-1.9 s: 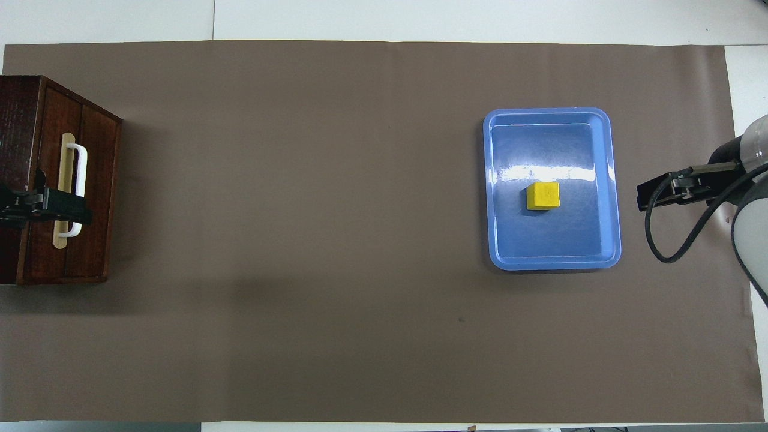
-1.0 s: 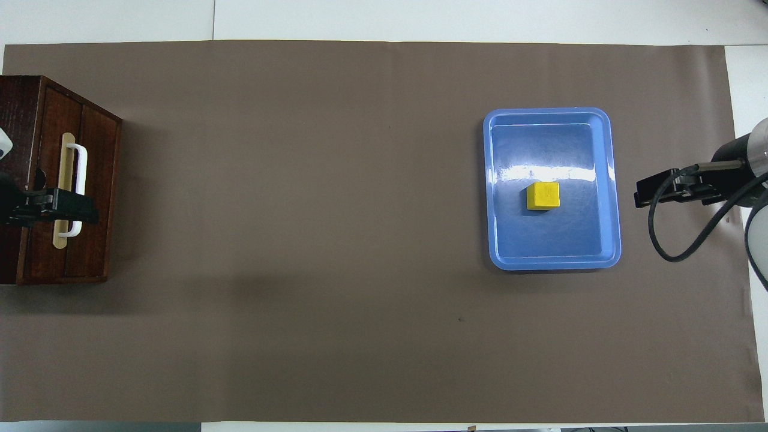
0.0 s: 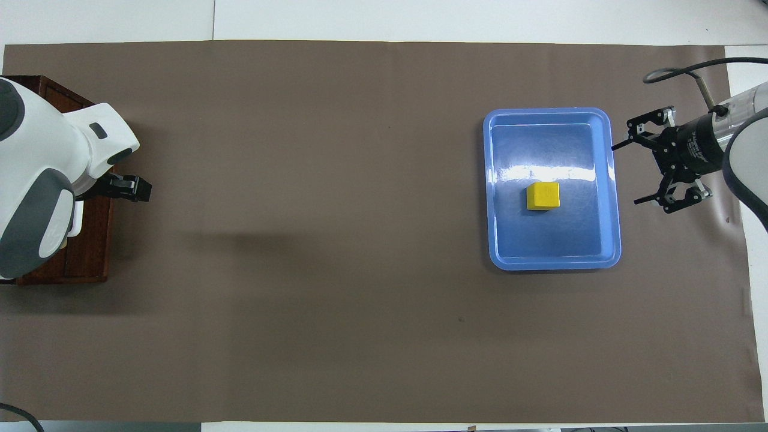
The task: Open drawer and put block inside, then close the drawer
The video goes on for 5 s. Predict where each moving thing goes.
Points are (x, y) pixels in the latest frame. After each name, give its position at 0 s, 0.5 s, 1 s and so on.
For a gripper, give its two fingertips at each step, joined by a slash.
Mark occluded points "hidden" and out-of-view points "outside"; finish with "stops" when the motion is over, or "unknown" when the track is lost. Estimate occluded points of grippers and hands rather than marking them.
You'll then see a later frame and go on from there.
wooden drawer with white handle: (58, 186) (58, 186) (58, 186) (58, 186) (64, 185) (77, 184) (90, 184) (95, 184) stops
robot's left gripper: (133, 194)/(72, 186) (118, 179)/(60, 172) (120, 181)/(64, 175) (133, 179)/(80, 174) (162, 173)/(110, 171) (193, 174)/(142, 174) (216, 177)/(166, 179) (223, 178)/(173, 180) (222, 170)/(171, 175) (214, 153)/(163, 171) (205, 138)/(163, 173)
robot's right gripper: (637, 197)/(616, 149) (607, 196)/(599, 150) (584, 208)/(578, 165) (571, 216)/(567, 174) (546, 214)/(543, 173) (539, 214)/(538, 173) (541, 216)/(540, 175) (543, 219)/(542, 178) (548, 220)/(547, 182) (546, 217)/(545, 186) (545, 212)/(543, 187)

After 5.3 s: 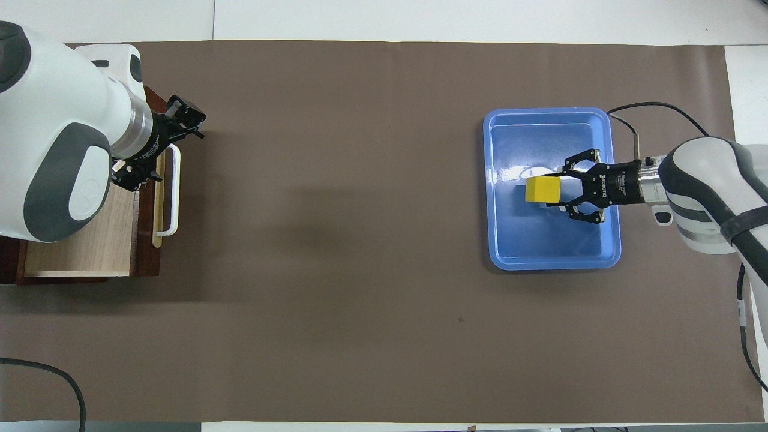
yellow block: (544, 190) (487, 145) (376, 167) (344, 169) (342, 169) (342, 169) (342, 170) (341, 170) (336, 168) (296, 159) (171, 151)
robot's left gripper: (193, 132)/(158, 174) (193, 130)/(174, 181) (225, 133)/(228, 188) (282, 151)/(291, 203) (303, 151)/(313, 202) (329, 146)/(341, 195) (335, 152)/(343, 184) (335, 156)/(342, 185) (326, 154)/(333, 183) (261, 137)/(267, 167) (110, 124)/(109, 158)
robot's right gripper: (548, 196)/(545, 170) (487, 159)/(483, 131) (388, 183)/(382, 155) (359, 186)/(352, 157) (357, 185)/(350, 157) (357, 186)/(351, 157) (357, 186)/(352, 158) (357, 187)/(352, 160) (367, 190)/(359, 145) (446, 179)/(433, 132) (564, 189)/(525, 149)

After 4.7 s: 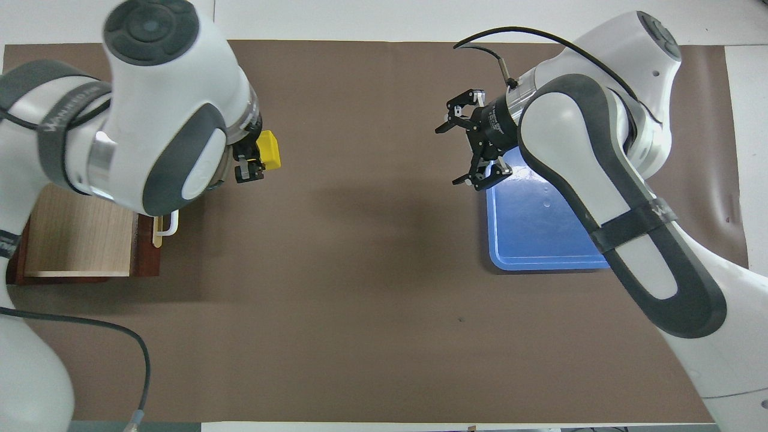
yellow block: (262, 151) (92, 151) (88, 170) (95, 185) (103, 189) (106, 190) (102, 191) (68, 189) hidden hidden hidden
wooden drawer with white handle: (96, 184) (96, 184) (96, 184) (96, 184) (96, 184) (96, 184) (93, 185) (78, 185) (58, 186) stops
robot's left gripper: (185, 124)/(189, 158) (76, 132)/(71, 166) (99, 159)/(93, 188) (91, 169)/(85, 198) (85, 135)/(78, 188) (170, 148)/(163, 198) (149, 155)/(144, 203) (94, 151)/(90, 200) (57, 154)/(53, 203) (52, 155)/(47, 205) (50, 162)/(12, 210)
robot's right gripper: (504, 184)/(477, 139) (622, 183)/(575, 148) (711, 191)/(648, 173) (718, 199)/(653, 198) (720, 196)/(656, 200) (721, 186)/(656, 190) stops

